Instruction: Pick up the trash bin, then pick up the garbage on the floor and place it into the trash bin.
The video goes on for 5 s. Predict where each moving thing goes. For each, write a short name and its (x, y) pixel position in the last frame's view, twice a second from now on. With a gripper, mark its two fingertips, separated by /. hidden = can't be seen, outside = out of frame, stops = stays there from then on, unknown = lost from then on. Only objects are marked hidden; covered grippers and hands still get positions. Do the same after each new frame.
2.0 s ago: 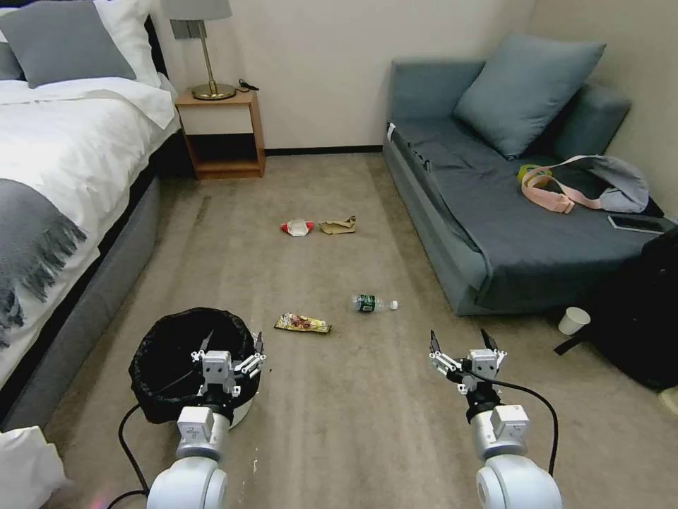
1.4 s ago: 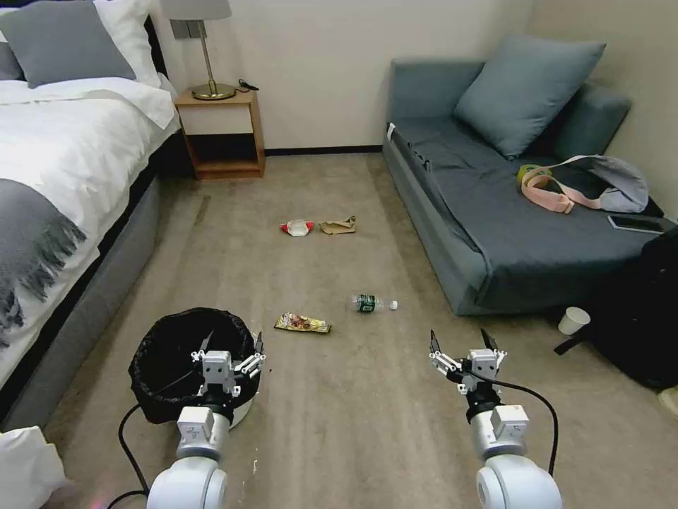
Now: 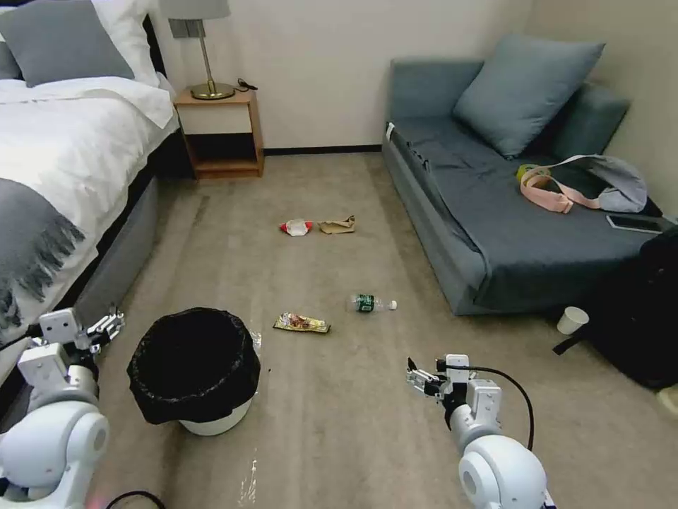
white trash bin with black liner: (196, 370) (196, 370) (196, 370) (196, 370) (196, 370) (201, 370) (204, 368) (187, 357) (170, 361) (153, 336) (133, 312)
robot's left gripper: (52, 323)/(114, 308) (55, 327)/(112, 314) (96, 336)/(143, 328) (123, 356)/(165, 350) (132, 360)/(173, 355) (145, 357)/(164, 355) (148, 357)/(153, 357) (127, 331)/(130, 331) (118, 336)/(120, 336) (99, 318)/(101, 318) (45, 277)/(48, 276)
robot's right gripper: (456, 363)/(410, 361) (472, 334)/(427, 339) (466, 336)/(421, 341) (463, 335)/(419, 340) (446, 335)/(403, 340) (437, 336)/(394, 341) (434, 341)/(392, 345) (409, 323)/(371, 327) (428, 333)/(386, 337) (414, 322)/(374, 323) (399, 321)/(360, 321)

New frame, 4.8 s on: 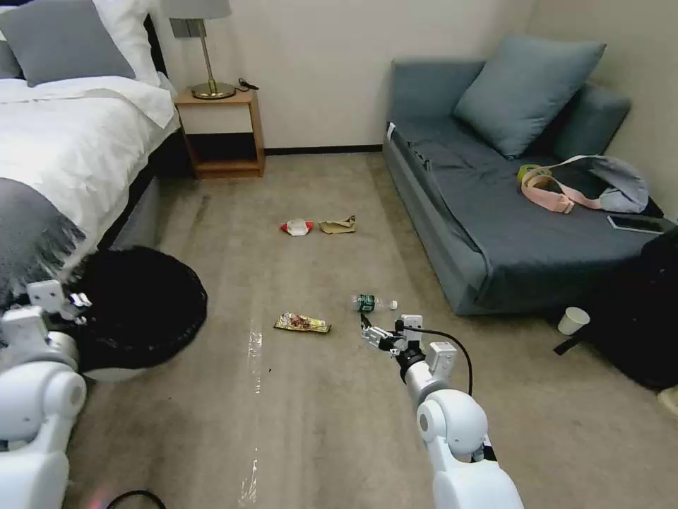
white trash bin with black liner: (135, 313) (130, 310) (128, 310) (139, 319) (131, 323) (135, 324) (135, 329) (137, 332) (139, 335) (144, 339) (148, 341)
yellow snack wrapper: (303, 323) (303, 323) (303, 324) (301, 330) (300, 341) (298, 360) (295, 381) (294, 408) (292, 438) (290, 455) (289, 461)
clear plastic bottle with green label: (373, 303) (373, 303) (373, 304) (374, 310) (375, 319) (377, 336) (379, 357) (382, 380) (385, 406) (387, 421) (388, 426)
red and white wrapper: (298, 227) (298, 227) (297, 228) (296, 231) (295, 236) (293, 246) (291, 257) (290, 269) (289, 282) (288, 290) (288, 293)
robot's left gripper: (69, 285)/(72, 285) (37, 279)/(40, 278) (67, 289)/(70, 289) (77, 300)/(80, 299) (70, 305)/(73, 304) (73, 307)/(76, 307) (76, 312)/(79, 311) (72, 316)/(75, 316) (74, 320)/(76, 319) (85, 319)/(87, 318) (87, 328)/(89, 327)
robot's right gripper: (401, 318)/(362, 318) (395, 320)/(357, 322) (408, 314)/(370, 318) (401, 318)/(363, 322) (398, 322)/(360, 328) (401, 326)/(363, 332) (396, 334)/(358, 342) (376, 347)/(340, 359) (355, 361)/(320, 379) (314, 383)/(285, 412) (282, 413)/(256, 451)

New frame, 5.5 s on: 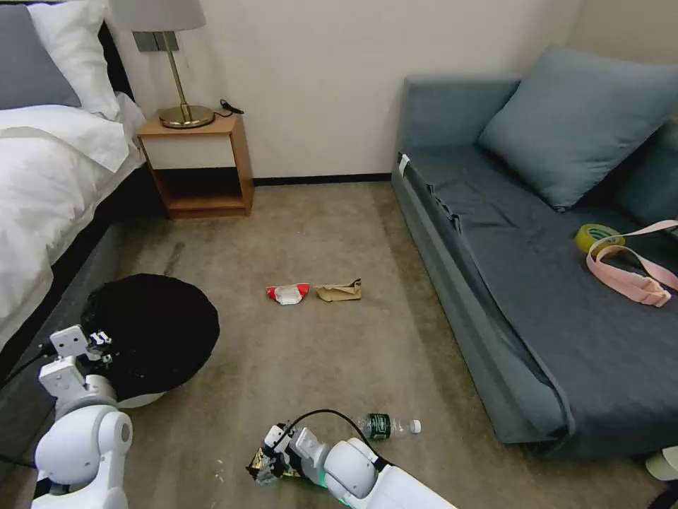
white trash bin with black liner: (149, 339) (155, 337) (155, 335) (155, 337) (154, 339) (157, 343) (179, 344) (219, 341) (229, 345) (221, 346) (209, 345)
yellow snack wrapper: (289, 461) (289, 461) (289, 461) (288, 457) (288, 438) (293, 357) (267, 272) (209, 285) (223, 298) (228, 323) (227, 351)
robot's left gripper: (91, 328)/(94, 327) (95, 324)/(97, 323) (96, 325)/(99, 324) (93, 327)/(96, 326) (93, 329)/(96, 328) (93, 333)/(96, 332) (120, 331)/(123, 330) (175, 328)/(177, 327) (182, 333)/(184, 332) (174, 331)/(176, 330) (154, 335)/(156, 334)
robot's right gripper: (276, 430)/(251, 471) (292, 437)/(270, 476) (294, 441)/(275, 481) (291, 446)/(278, 471) (285, 431)/(284, 433) (297, 369)/(297, 369) (271, 268)/(271, 268) (197, 293)/(197, 293) (236, 302)/(229, 306) (246, 307)/(219, 321) (314, 334)/(286, 360)

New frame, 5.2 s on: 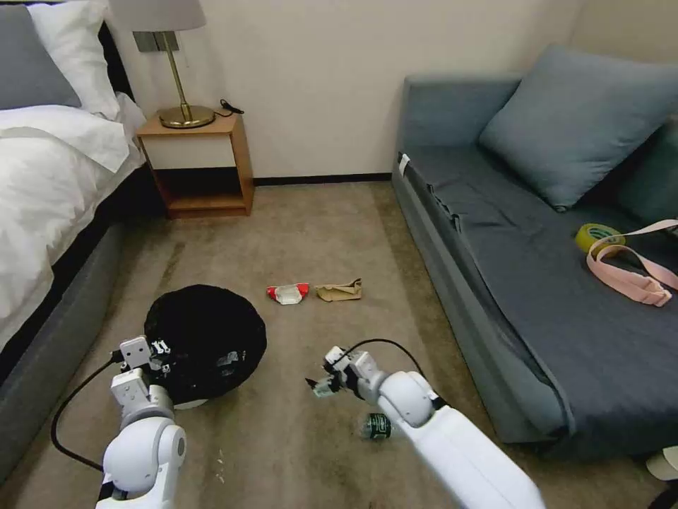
white trash bin with black liner: (204, 345) (206, 345) (207, 347) (206, 346) (205, 346) (204, 349) (208, 349) (221, 342) stops
yellow snack wrapper: (227, 363) (227, 363) (229, 365) (228, 364) (227, 364) (225, 367) (228, 366) (241, 359) stops
clear plastic bottle with green label: (388, 426) (388, 426) (388, 426) (388, 426) (386, 415) (370, 360) (305, 306) (236, 296) (223, 310) (223, 331) (224, 351)
robot's left gripper: (151, 334)/(153, 333) (153, 333)/(155, 332) (154, 335)/(156, 334) (154, 335)/(156, 334) (153, 334)/(155, 333) (150, 337)/(152, 337) (155, 337)/(157, 336) (170, 331)/(173, 330) (175, 327)/(178, 327) (180, 327)/(182, 327) (169, 331)/(171, 330)
robot's right gripper: (332, 351)/(306, 379) (376, 379)/(354, 411) (390, 401)/(370, 434) (382, 406)/(365, 433) (372, 412)/(365, 423) (360, 354)/(357, 358) (292, 293)/(288, 297) (220, 284)/(215, 288) (223, 300)/(213, 307) (241, 296)/(212, 317) (300, 289)/(265, 306)

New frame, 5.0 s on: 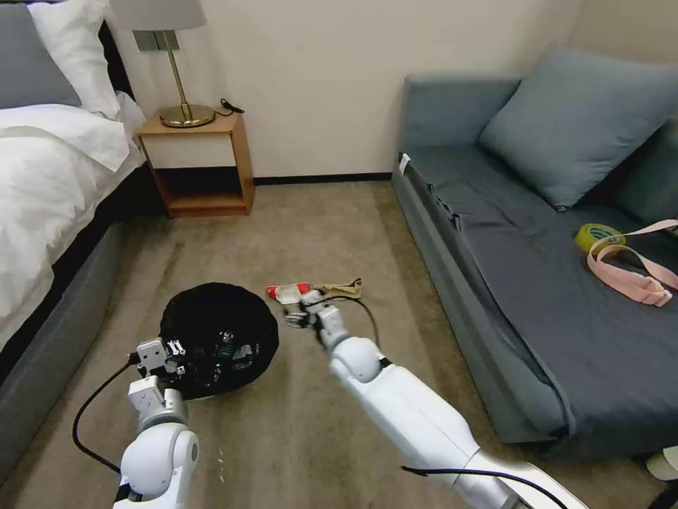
white trash bin with black liner: (218, 341) (202, 343) (199, 344) (199, 344) (198, 344) (191, 344) (182, 346) stops
yellow snack wrapper: (242, 355) (226, 359) (222, 360) (222, 360) (222, 360) (215, 359) (208, 359) (208, 357) (212, 353) stops
clear plastic bottle with green label: (224, 351) (206, 355) (202, 356) (202, 356) (201, 355) (196, 355) (188, 355) (187, 353) (191, 350) stops
red and white wrapper: (288, 293) (288, 293) (288, 293) (286, 310) (284, 333) (280, 358) (276, 386) (272, 413) (270, 432) stops
robot's left gripper: (169, 331)/(171, 330) (150, 334)/(152, 334) (145, 336)/(147, 335) (150, 336)/(152, 336) (152, 336)/(154, 335) (135, 337)/(138, 336) (128, 337)/(130, 337) stops
robot's right gripper: (300, 289)/(265, 306) (357, 306)/(326, 319) (350, 312)/(318, 326) (344, 315)/(313, 330) (340, 316)/(309, 333) (320, 318)/(291, 341) (317, 328)/(288, 353) (309, 343)/(282, 371) (284, 360)/(259, 393) (271, 387)/(248, 424) (278, 408)/(259, 448)

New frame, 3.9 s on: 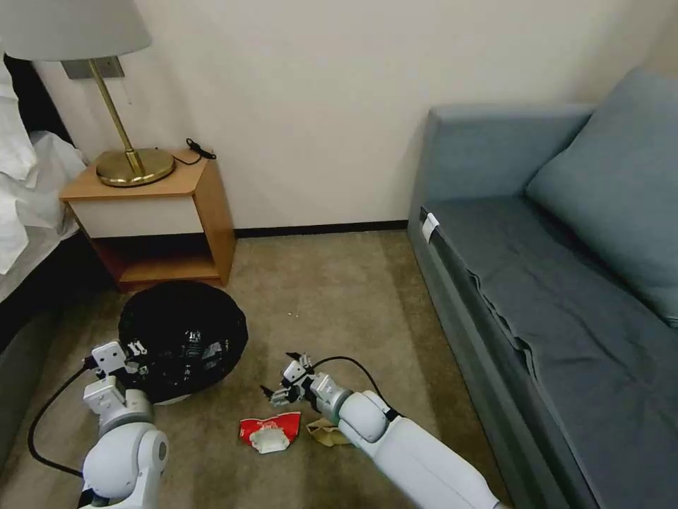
red and white wrapper: (270, 432) (270, 432) (270, 432) (270, 432) (273, 410) (275, 388) (259, 366) (230, 344) (202, 323) (190, 337) (183, 362)
robot's left gripper: (126, 335)/(128, 334) (123, 335)/(125, 334) (121, 335)/(124, 334) (126, 340)/(128, 339) (127, 340)/(129, 339) (124, 340)/(127, 339) (122, 340)/(124, 339) (129, 334)/(132, 333) (139, 333)/(141, 332) stops
robot's right gripper: (291, 354)/(265, 386) (274, 380)/(250, 417) (276, 404)/(256, 442) (285, 413)/(271, 445) (281, 426)/(276, 438) (282, 410)/(282, 410) (286, 340)/(286, 340) (248, 264)/(248, 264) (206, 324)/(206, 324) (212, 331)/(203, 336) (252, 330)/(225, 349)

